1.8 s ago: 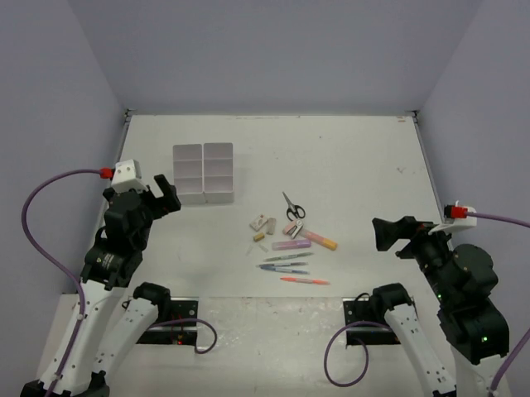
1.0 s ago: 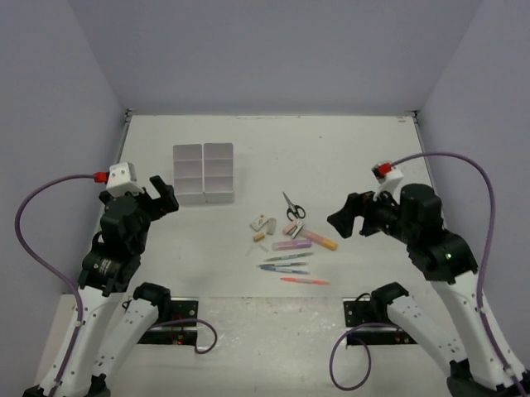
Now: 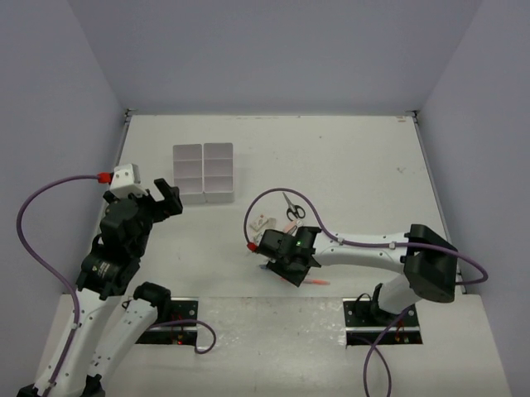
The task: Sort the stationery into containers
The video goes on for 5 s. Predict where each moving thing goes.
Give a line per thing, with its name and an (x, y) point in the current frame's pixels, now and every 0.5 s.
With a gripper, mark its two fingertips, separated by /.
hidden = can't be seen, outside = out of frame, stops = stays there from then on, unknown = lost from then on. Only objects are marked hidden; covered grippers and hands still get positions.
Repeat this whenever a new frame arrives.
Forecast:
orange highlighter pen: (305, 281) (305, 281) (305, 282) (304, 285) (304, 272) (313, 245) (315, 246) (316, 246) (317, 249) stops
robot's left gripper: (145, 195)/(177, 188) (145, 195)/(176, 188) (145, 195)/(177, 188) (145, 195)/(177, 188) (145, 195)/(177, 188) (186, 201)/(214, 199) (225, 229)/(252, 233) (233, 235)/(255, 240) (235, 237)/(251, 242) (236, 238)/(253, 246) (229, 229)/(256, 233)
robot's right gripper: (296, 280)/(300, 272) (300, 283)/(303, 276) (303, 285)/(305, 279) (303, 284)/(304, 282) (293, 275)/(294, 274) (310, 243)/(311, 241) (313, 244)/(315, 243) (320, 242)/(322, 241) (316, 246)/(317, 244) stops

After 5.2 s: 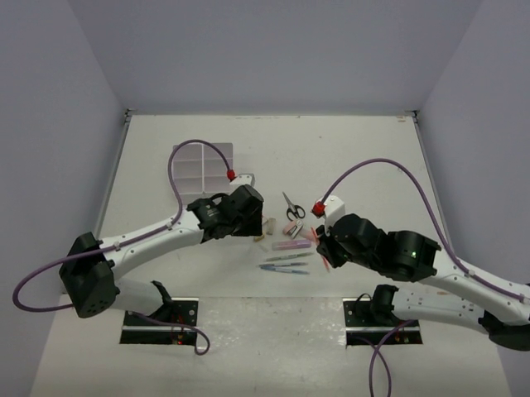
orange highlighter pen: (320, 249) (328, 246) (332, 245) (330, 246) (329, 246) (328, 246) (328, 246) (332, 248) (298, 264) (271, 262) (268, 259)
clear pen cap: (263, 247) (263, 247) (263, 247) hidden hidden hidden hidden hidden (262, 193) (266, 200) (272, 211)
robot's left gripper: (241, 227)/(260, 228) (255, 233)/(262, 231) (260, 239)/(268, 236) (261, 243)/(269, 240) (260, 247)/(268, 243) (257, 249)/(264, 245) (260, 246)/(261, 246) (264, 235)/(264, 235) (263, 190)/(264, 190) (267, 193)/(267, 194) (272, 206)/(272, 206)
robot's right gripper: (319, 247)/(320, 246) (326, 244)/(327, 243) (330, 243)/(331, 242) (329, 245)/(330, 243) (327, 245)/(328, 244) (326, 245)/(328, 244) (326, 246)/(328, 244) (329, 246)/(331, 244) (302, 260)/(302, 258) (266, 262)/(266, 261) (266, 258)/(266, 257)

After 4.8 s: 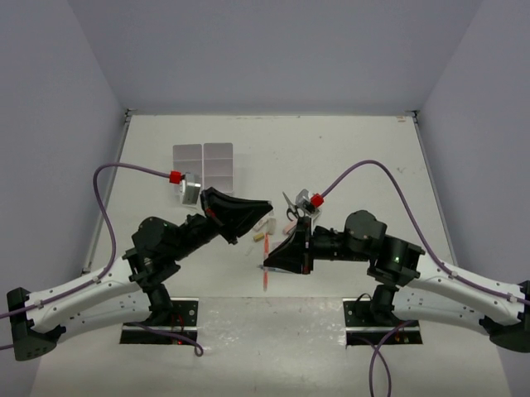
orange highlighter pen: (266, 261) (272, 256) (275, 254) (278, 252) (280, 251) (281, 249) (282, 247) (283, 245) (283, 241) (283, 238) (280, 232)
clear pen cap: (271, 208) (273, 214) (275, 216) (278, 217) (279, 217) (280, 217) (281, 217) (281, 216) (279, 212) (277, 208) (274, 203)
robot's left gripper: (270, 203)/(271, 203) (274, 209)/(274, 210) (276, 211)/(276, 212) (278, 212)/(279, 212) (280, 213)/(280, 214) (282, 212)/(282, 212) (283, 211)/(283, 212) (282, 212)/(282, 212) (281, 210)/(282, 211) (278, 204)/(278, 205) (274, 200)/(274, 200)
robot's right gripper: (264, 260)/(265, 259) (271, 255)/(271, 254) (273, 253)/(274, 252) (276, 251)/(276, 250) (279, 250)/(279, 249) (280, 249)/(281, 247) (278, 246)/(279, 245) (281, 243)/(282, 242) (281, 241)/(282, 239) (282, 235)/(283, 234) (278, 229)/(279, 227)

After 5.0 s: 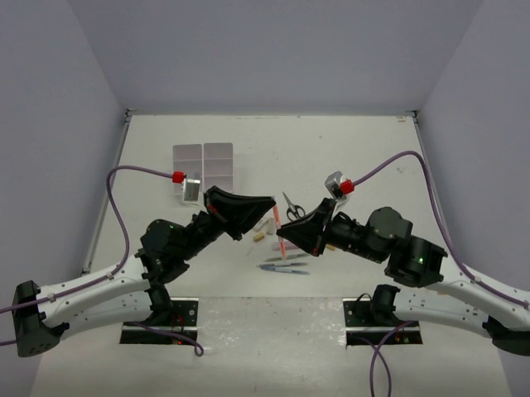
orange highlighter pen: (280, 232) (277, 227) (276, 227) (273, 226) (272, 224) (276, 222) (273, 226) (272, 226) (274, 224) (276, 218) (275, 218)
robot's left gripper: (274, 199)/(274, 200) (275, 200)/(279, 207) (280, 207)/(281, 208) (282, 212)/(282, 214) (278, 210)/(278, 211) (273, 198)/(283, 217) (267, 184)/(278, 204) (277, 192)/(279, 194) (280, 194)/(281, 195) (277, 185)/(278, 187) (278, 190)/(279, 191)
robot's right gripper: (278, 228)/(279, 227) (275, 223)/(276, 222) (274, 224)/(276, 221) (262, 235)/(267, 224) (257, 233)/(257, 231) (261, 230)/(262, 228) (259, 234)/(260, 232) (259, 234)/(260, 232) (261, 232)/(262, 230) (263, 220)/(264, 218) (265, 219)/(266, 217)

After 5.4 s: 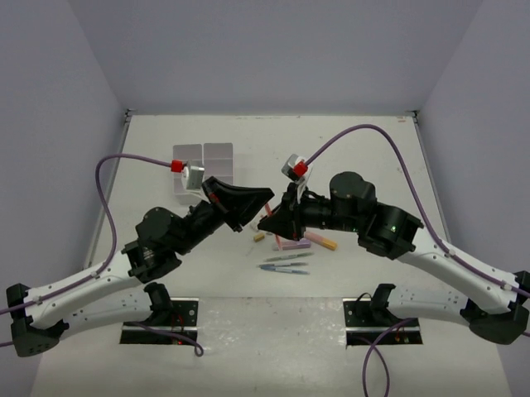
orange highlighter pen: (272, 223) (271, 222) (262, 211) (230, 162) hidden hidden (185, 159) stops
clear pen cap: (266, 202) (264, 200) hidden hidden hidden hidden hidden (174, 157) stops
robot's left gripper: (273, 191)/(273, 191) (271, 190)/(280, 198) (269, 189)/(270, 189) (211, 130)/(212, 130) (156, 121)/(157, 121) (165, 119)/(166, 118) (157, 126)/(182, 111) (167, 143)/(194, 133) (164, 187)/(193, 185) (171, 194)/(199, 192) (174, 194)/(202, 193)
robot's right gripper: (259, 223)/(260, 221) (257, 222)/(258, 220) (253, 238)/(267, 213) (303, 241)/(320, 219) (310, 252)/(326, 230) (310, 258)/(324, 232) (305, 257)/(321, 232) (280, 249)/(299, 229) (287, 245)/(297, 234) (290, 256)/(297, 245) (283, 267)/(287, 259)

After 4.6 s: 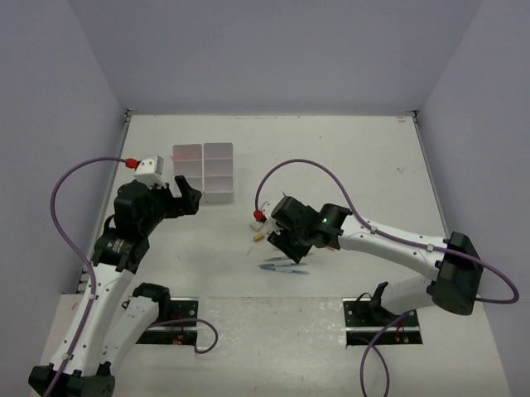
light blue pen: (285, 270) (285, 270) (285, 270) (285, 270) (285, 270) (284, 270) (286, 265) (289, 258) (316, 223) (319, 223) (320, 224)
dark blue and clear pen: (282, 265) (282, 265) (282, 265) (282, 265) (282, 262) (282, 259) (282, 262) (281, 264) (281, 272) (280, 282) (279, 293)
robot's left gripper: (171, 194)/(200, 192) (174, 194)/(202, 193) (174, 194)/(202, 193) (175, 194)/(202, 193) (175, 194)/(203, 193) (175, 194)/(203, 193) (175, 195)/(203, 193) (191, 200)/(218, 202) (219, 218)/(244, 226) (229, 235)/(252, 242) (242, 246)/(257, 253)
robot's right gripper: (289, 256)/(296, 246) (283, 268)/(287, 261) (283, 272)/(286, 266) (285, 271)/(288, 265) (286, 273)/(289, 267) (286, 272)/(288, 270) (283, 271)/(284, 269) (291, 258)/(292, 256) (316, 224)/(318, 223) (319, 226)/(321, 225) (320, 227)/(322, 226)

